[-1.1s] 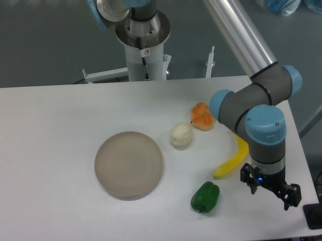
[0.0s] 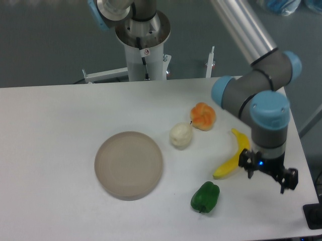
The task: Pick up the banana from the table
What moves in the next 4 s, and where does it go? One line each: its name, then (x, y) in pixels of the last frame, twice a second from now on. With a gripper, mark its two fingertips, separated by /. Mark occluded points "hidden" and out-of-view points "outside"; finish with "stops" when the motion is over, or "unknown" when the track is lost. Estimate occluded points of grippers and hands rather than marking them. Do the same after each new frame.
yellow banana: (234, 157) (234, 157) (234, 157) (234, 157) (230, 157) (235, 158) (241, 161) (240, 164) (242, 165)
gripper: (281, 195)/(251, 180) (272, 166)/(244, 155) (247, 160)/(223, 148) (244, 163)/(220, 151) (237, 161)/(230, 158) (241, 161)/(239, 160) (251, 165)/(248, 164) (250, 168)/(247, 167) (252, 169)/(250, 168)

